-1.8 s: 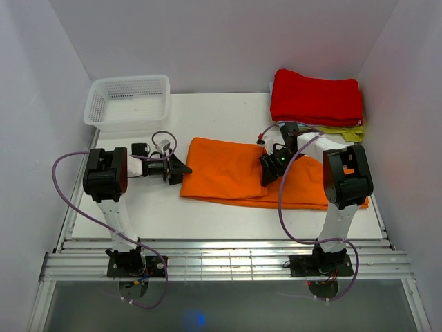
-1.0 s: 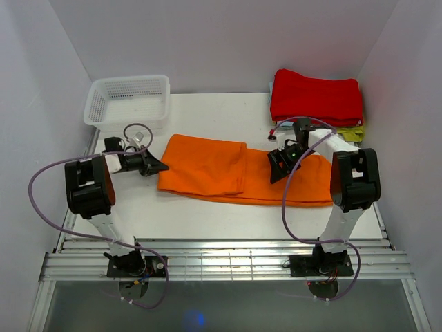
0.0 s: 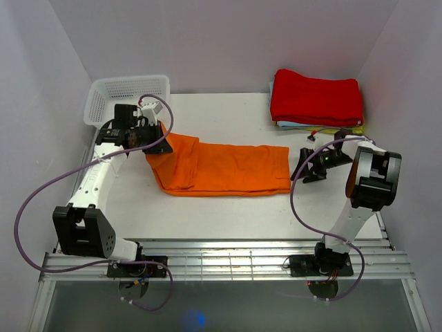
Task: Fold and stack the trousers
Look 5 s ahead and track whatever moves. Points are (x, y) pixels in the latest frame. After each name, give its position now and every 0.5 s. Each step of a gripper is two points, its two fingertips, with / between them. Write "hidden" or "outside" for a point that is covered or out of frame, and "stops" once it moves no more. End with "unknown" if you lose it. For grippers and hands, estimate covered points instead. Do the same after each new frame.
orange trousers: (219, 168) (232, 171) (240, 171) (244, 171) (248, 171) stops
robot's left gripper: (171, 150)/(171, 150) (208, 159)/(208, 159) (250, 169)/(250, 169) (268, 177)/(268, 177) (280, 174)/(280, 174) (287, 176)/(287, 176) (278, 180)/(295, 180) (245, 158)/(260, 161) (191, 151)/(199, 163) (196, 146)/(200, 158) (200, 140)/(203, 153)
robot's right gripper: (291, 179)/(302, 181) (285, 182)/(285, 182) (283, 182)/(284, 182) (284, 182)/(284, 182) (284, 182)/(284, 182) (284, 182)/(285, 182) (296, 173)/(302, 174) (303, 160)/(309, 159) (241, 170)/(243, 165) (223, 200)/(222, 189) (218, 203)/(215, 192)

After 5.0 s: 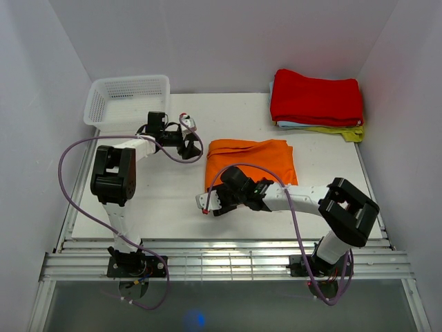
robot's left gripper: (200, 140)/(203, 153) (208, 150)/(210, 159) (211, 153)/(211, 153) (210, 156)/(211, 161) (213, 155)/(213, 159) (215, 152)/(215, 152) (215, 134)/(215, 134) (216, 123)/(216, 135) (204, 114)/(208, 127) (223, 129)/(225, 136) (211, 127)/(218, 135)
robot's right gripper: (218, 203)/(215, 192) (218, 197)/(217, 195) (219, 195)/(219, 195) (221, 197)/(221, 197) (221, 197)/(221, 197) (221, 197)/(221, 197) (221, 197)/(221, 197) (225, 204)/(223, 197) (229, 185)/(230, 167) (281, 166)/(292, 157) (290, 161)/(299, 161)

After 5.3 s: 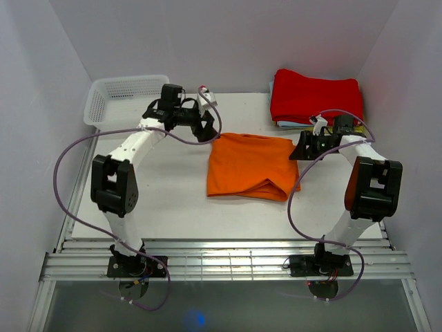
orange trousers: (252, 167) (252, 167) (253, 167) (253, 167) (253, 167) (253, 165) (254, 159) (257, 155) (255, 161) (250, 167) (246, 168)
robot's left gripper: (216, 122)/(221, 137) (264, 185)/(263, 201) (272, 194)/(270, 211) (272, 194)/(268, 211) (274, 191)/(272, 202) (273, 194)/(273, 194) (278, 183)/(278, 183) (284, 181)/(284, 181) (270, 188)/(270, 201) (208, 134)/(214, 139) (210, 142)/(218, 150)
robot's right gripper: (289, 158)/(299, 158) (288, 156)/(291, 156) (288, 154)/(288, 154) (287, 154)/(287, 154) (287, 153)/(287, 153) (286, 152)/(286, 152) (286, 136)/(286, 136) (289, 137)/(289, 137) (288, 143)/(288, 143) (280, 154)/(281, 154) (290, 145)/(304, 144)

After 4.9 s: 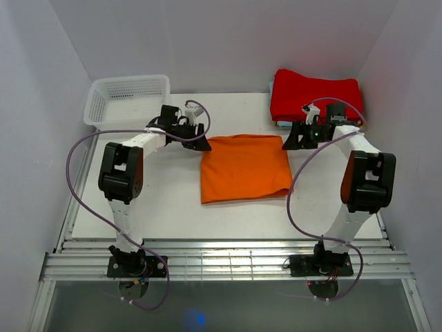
orange trousers: (246, 168) (246, 168) (246, 168) (246, 168) (245, 166) (245, 166) (245, 165) (245, 164) (244, 163) (241, 161) (239, 141)
robot's left gripper: (205, 147)/(212, 149) (246, 166)/(249, 188) (258, 168)/(262, 190) (257, 182)/(258, 205) (264, 179)/(266, 199) (264, 186)/(265, 188) (265, 184)/(265, 186) (265, 181)/(265, 184) (265, 181)/(266, 184) (262, 179)/(265, 187) (220, 152)/(232, 169)
robot's right gripper: (283, 148)/(295, 147) (297, 156)/(313, 155) (289, 178)/(303, 184) (283, 180)/(284, 181) (282, 171)/(282, 171) (277, 170)/(287, 181) (280, 180)/(291, 191) (276, 182)/(284, 196) (272, 170)/(279, 183) (272, 169)/(273, 170) (264, 133)/(266, 132)

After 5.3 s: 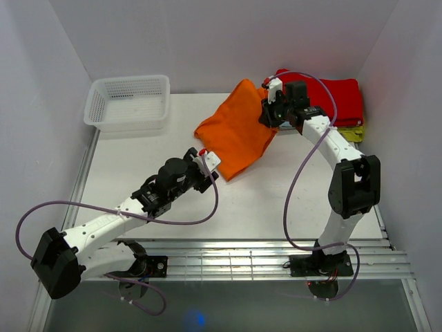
orange trousers: (238, 129) (247, 85) (262, 74) (280, 68) (300, 75) (308, 90) (311, 94) (315, 94) stops
robot's left gripper: (202, 159)/(215, 174) (198, 168)/(211, 182) (198, 170)/(210, 185) (198, 172)/(210, 186) (199, 175)/(210, 189) (199, 178)/(210, 193) (200, 178)/(211, 193) (186, 156)/(203, 163) (173, 150)/(189, 153) (175, 153)/(191, 156) (175, 158)/(191, 160)
robot's right gripper: (261, 120)/(263, 119) (262, 79)/(265, 77) (280, 72)/(282, 71) (287, 50)/(290, 49) (320, 55)/(323, 55) (341, 81)/(344, 80) (342, 94)/(361, 88) (351, 82)/(375, 73) (331, 99)/(353, 92) (332, 93)/(338, 94) (345, 108)/(347, 108)

